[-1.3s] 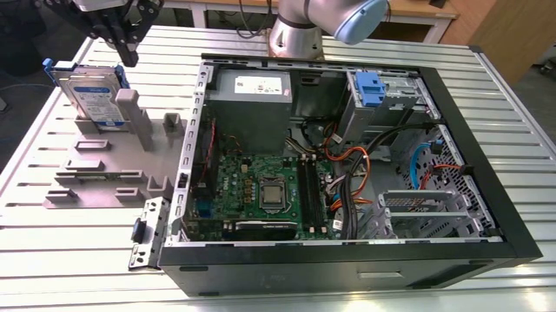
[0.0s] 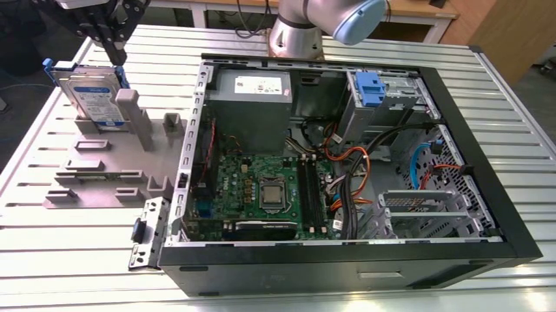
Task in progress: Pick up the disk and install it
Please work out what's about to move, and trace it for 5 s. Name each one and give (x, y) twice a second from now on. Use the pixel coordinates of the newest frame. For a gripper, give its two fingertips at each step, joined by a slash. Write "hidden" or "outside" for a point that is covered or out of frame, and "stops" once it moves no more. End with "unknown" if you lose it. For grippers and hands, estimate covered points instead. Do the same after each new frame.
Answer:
gripper: (121, 61)/(121, 61) (121, 61)/(120, 61) (117, 60)/(117, 60) (113, 60)/(113, 60) (108, 58)/(108, 58) (103, 58)/(103, 58) (101, 57)/(101, 57) (101, 57)/(101, 57) (100, 57)/(100, 57) (97, 57)/(96, 57) (92, 54)/(92, 54)

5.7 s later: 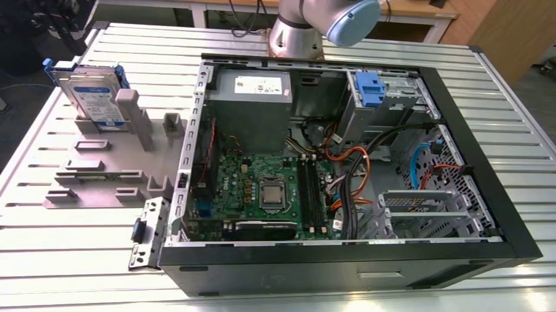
gripper: (82, 51)/(82, 51) (80, 51)/(79, 51) (80, 51)/(79, 51) (80, 51)/(79, 51) (78, 48)/(78, 48) (69, 48)/(69, 48) (65, 50)/(65, 50) (61, 51)/(61, 51) (58, 51)/(58, 51) (54, 49)/(53, 49) (53, 49)/(52, 49)

